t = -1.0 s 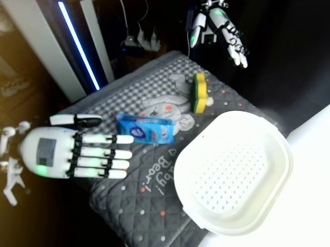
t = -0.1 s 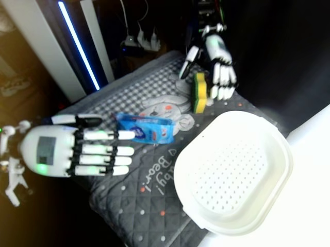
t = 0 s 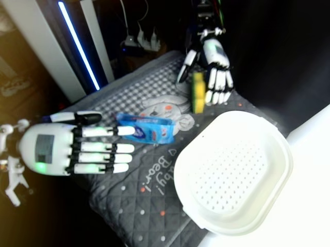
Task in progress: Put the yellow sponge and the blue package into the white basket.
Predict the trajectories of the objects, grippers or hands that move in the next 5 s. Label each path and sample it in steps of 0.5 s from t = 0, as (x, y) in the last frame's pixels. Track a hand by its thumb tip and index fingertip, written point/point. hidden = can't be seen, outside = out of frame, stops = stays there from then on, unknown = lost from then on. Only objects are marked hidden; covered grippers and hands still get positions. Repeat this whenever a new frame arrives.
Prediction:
yellow sponge: (197, 93) (199, 93) (197, 92) (195, 91) (192, 86) (196, 58) (246, 94) (258, 139) (263, 156) (261, 155) (260, 154)
blue wipes package: (145, 129) (145, 129) (145, 129) (145, 129) (143, 128) (160, 122) (202, 148) (215, 158) (220, 165) (220, 171) (221, 177)
left robot hand: (101, 117)/(135, 130) (103, 115)/(135, 128) (114, 94)/(147, 100) (129, 108)/(163, 122) (133, 118)/(163, 121) (145, 112)/(178, 112) (188, 135)/(217, 137) (187, 107)/(242, 115) (165, 94)/(219, 103) (129, 90)/(164, 98) (93, 86)/(108, 94)
right robot hand: (178, 82)/(207, 102) (196, 87)/(203, 104) (195, 87)/(200, 103) (193, 86)/(197, 102) (192, 82)/(195, 98) (197, 55)/(202, 72) (238, 85)/(255, 111) (213, 88)/(269, 104) (197, 76)/(264, 89) (185, 53)/(246, 68) (173, 31)/(228, 48)

